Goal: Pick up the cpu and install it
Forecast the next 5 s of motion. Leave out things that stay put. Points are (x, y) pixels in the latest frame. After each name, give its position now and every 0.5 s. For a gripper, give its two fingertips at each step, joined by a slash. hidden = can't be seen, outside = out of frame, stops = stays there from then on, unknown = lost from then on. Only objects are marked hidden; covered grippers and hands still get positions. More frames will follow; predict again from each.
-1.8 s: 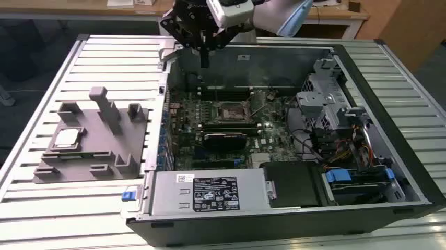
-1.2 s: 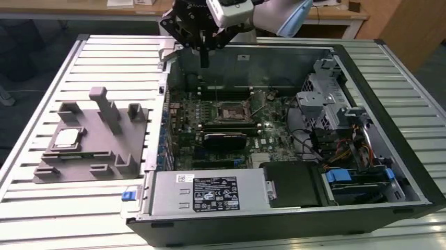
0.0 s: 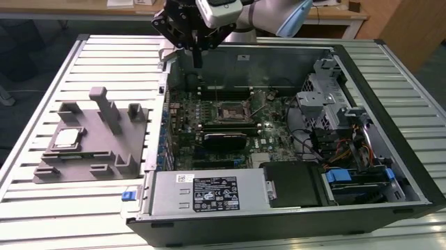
gripper: (199, 71)/(198, 71) (197, 71)/(196, 71) (194, 72)/(194, 72) (192, 72)/(192, 72) (190, 72)/(190, 72) (188, 72)/(187, 72) (186, 73)/(185, 73) (184, 73)/(183, 73) (181, 73)/(181, 73) (179, 74)/(179, 74) (177, 74)/(177, 74)

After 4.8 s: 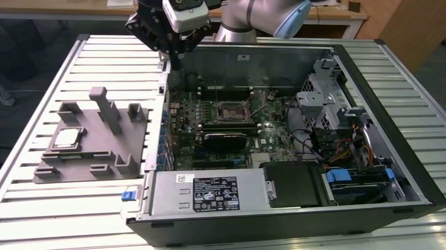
gripper: (178, 74)/(178, 74) (176, 74)/(175, 74) (173, 74)/(173, 74) (171, 75)/(171, 75) (168, 75)/(168, 75) (166, 75)/(165, 75) (162, 75)/(162, 75) (158, 75)/(157, 75) (151, 76)/(150, 76) (142, 76)/(142, 76) (133, 76)/(133, 76)

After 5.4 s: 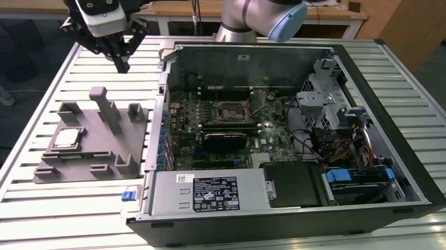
gripper: (127, 77)/(126, 77) (120, 77)/(120, 77) (114, 78)/(114, 78) (107, 78)/(107, 78) (101, 79)/(101, 78) (96, 79)/(96, 79) (90, 79)/(90, 79) (85, 80)/(85, 80) (80, 80)/(80, 80) (72, 80)/(72, 80) (62, 81)/(62, 81)

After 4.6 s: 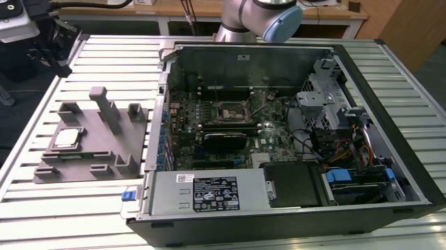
gripper: (70, 81)/(70, 81) (60, 81)/(59, 81) (48, 82)/(48, 82) (38, 82)/(38, 82) (30, 83)/(30, 83) (25, 83)/(25, 83) (25, 83)/(25, 83) (25, 84)/(25, 84) (27, 86)/(26, 86) (29, 89)/(28, 89) (30, 91)/(29, 91)

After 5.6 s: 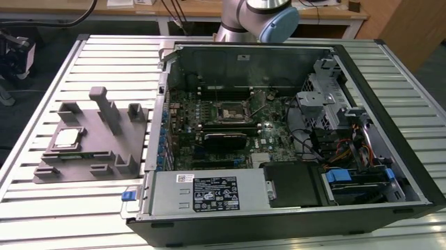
gripper: (33, 92)/(29, 92) (36, 93)/(27, 93) (39, 95)/(23, 95) (40, 98)/(21, 98) (43, 101)/(23, 101) (47, 104)/(23, 104) (51, 107)/(24, 107) (53, 109)/(27, 110) (56, 112)/(31, 113) (58, 115)/(33, 116) (59, 116)/(34, 117)

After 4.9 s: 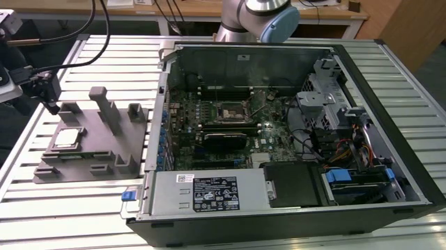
gripper: (59, 116)/(34, 117) (61, 116)/(36, 117) (63, 119)/(38, 119) (67, 121)/(37, 122) (69, 123)/(40, 124) (71, 125)/(42, 126) (73, 126)/(44, 128) (75, 128)/(46, 130) (76, 130)/(48, 131) stops

